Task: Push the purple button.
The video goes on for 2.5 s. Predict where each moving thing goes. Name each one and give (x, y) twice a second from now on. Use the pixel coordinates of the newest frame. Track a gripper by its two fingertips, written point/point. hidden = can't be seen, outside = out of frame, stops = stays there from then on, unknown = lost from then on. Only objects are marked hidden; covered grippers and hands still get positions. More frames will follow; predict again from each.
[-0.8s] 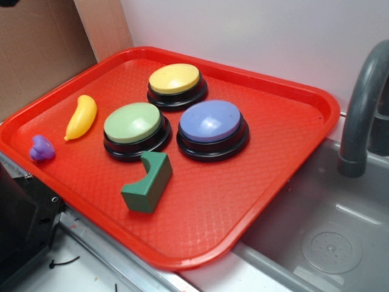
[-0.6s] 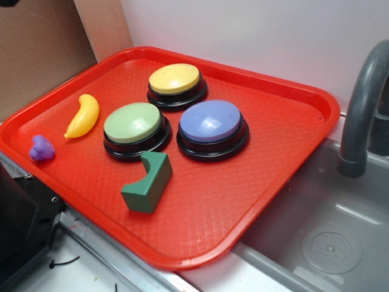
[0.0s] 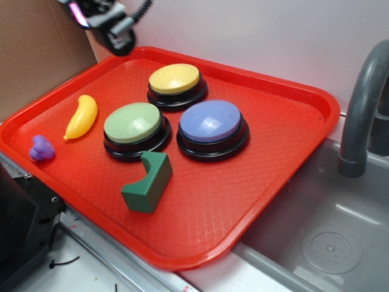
robot's right gripper: (97, 28)/(125, 46) (170, 91)/(197, 110) (189, 114)/(217, 134) (186, 112)/(213, 133) (149, 73)/(180, 94) (134, 55)/(166, 75)

